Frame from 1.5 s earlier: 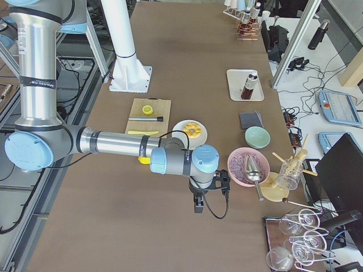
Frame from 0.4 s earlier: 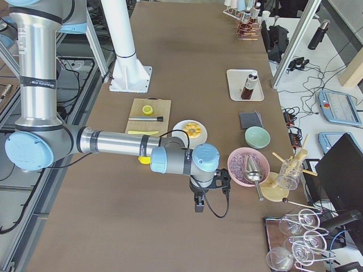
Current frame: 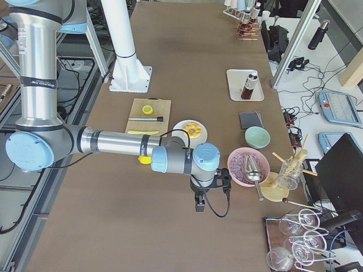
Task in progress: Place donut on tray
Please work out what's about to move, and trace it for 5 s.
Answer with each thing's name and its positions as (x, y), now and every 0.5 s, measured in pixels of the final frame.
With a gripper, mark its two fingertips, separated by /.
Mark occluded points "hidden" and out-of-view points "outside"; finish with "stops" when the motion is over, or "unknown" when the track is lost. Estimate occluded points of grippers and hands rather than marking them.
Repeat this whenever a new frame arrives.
white plate: (189, 135) (189, 135) (189, 135) (189, 135) (189, 135) (189, 135) (189, 135) (189, 135) (200, 117) (214, 94) (211, 74)
yellow glazed donut: (192, 130) (192, 130) (192, 130) (192, 130) (192, 130) (192, 130) (192, 130) (192, 130) (202, 113) (215, 91) (213, 72)
robot's left gripper: outside outside outside outside outside outside outside outside outside outside (211, 2)/(210, 3)
robot's right gripper: (197, 186)/(198, 207) (198, 185)/(199, 206) (202, 181)/(206, 200) (205, 165)/(209, 184) (203, 148)/(205, 164) (194, 139)/(194, 154) (188, 142)/(187, 155) (187, 148)/(187, 151) (195, 137)/(195, 138) (211, 107)/(211, 107) (208, 73)/(208, 73)

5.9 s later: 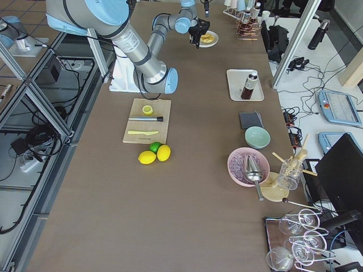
white plate: (206, 39) (204, 33) (205, 32) (207, 31) (208, 31) (208, 30) (209, 30) (209, 31) (219, 38) (231, 47) (246, 61)
yellow glazed donut: (207, 39) (204, 33) (205, 32) (207, 31) (208, 30) (208, 30) (209, 29) (210, 31) hidden hidden (248, 61)
robot's left gripper: (206, 17)/(206, 18) (205, 21)/(205, 23) (205, 23)/(205, 24) (205, 23)/(205, 24) (205, 25)/(205, 25) (205, 25)/(205, 25) (205, 25)/(205, 25) (206, 26)/(206, 26) (214, 31)/(214, 31) (222, 45)/(222, 45) (234, 55)/(234, 56)
robot's right gripper: (197, 45)/(196, 45) (194, 39)/(194, 39) (196, 37)/(196, 38) (198, 37)/(198, 37) (198, 37)/(198, 38) (198, 37)/(198, 37) (200, 36)/(198, 39) (204, 29)/(199, 38) (213, 43)/(209, 53) (228, 70)/(226, 80) (232, 91)/(234, 103)

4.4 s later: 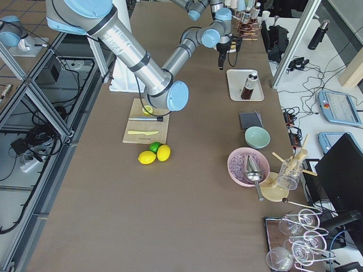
white plate: (228, 45) (243, 58) (249, 70) (249, 77) (247, 78) stops
yellow glazed donut: hidden (248, 61) hidden hidden hidden (246, 77) stops
robot's left gripper: (221, 42)/(221, 42) (231, 54)/(231, 54) (241, 63)/(241, 63) (238, 70)/(239, 70) (231, 63)/(235, 66) (224, 38)/(227, 41) (220, 12)/(220, 15) outside outside outside outside
robot's right gripper: (225, 65)/(223, 75) (232, 88)/(233, 99) (233, 105)/(236, 118) (230, 125)/(235, 140) (224, 149)/(229, 167) (212, 170)/(217, 190) (198, 188)/(200, 209) (195, 191)/(197, 213) stops

